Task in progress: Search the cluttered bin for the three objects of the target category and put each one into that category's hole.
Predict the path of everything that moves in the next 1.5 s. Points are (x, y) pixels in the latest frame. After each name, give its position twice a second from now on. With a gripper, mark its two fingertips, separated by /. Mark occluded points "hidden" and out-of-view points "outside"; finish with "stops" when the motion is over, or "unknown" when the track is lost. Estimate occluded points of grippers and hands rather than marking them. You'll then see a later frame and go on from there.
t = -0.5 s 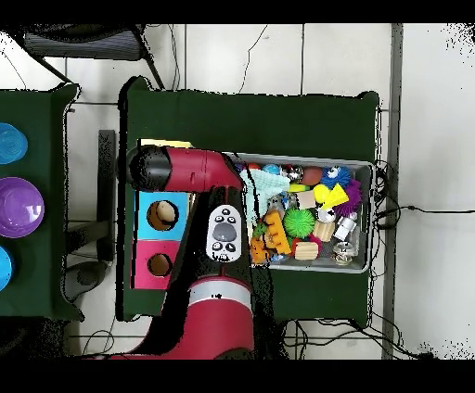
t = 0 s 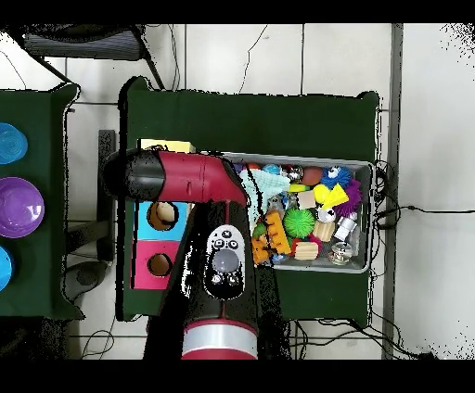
gripper: (171, 167)/(171, 167) (167, 157)/(167, 157) (181, 160)/(181, 160) (190, 164)/(190, 164)

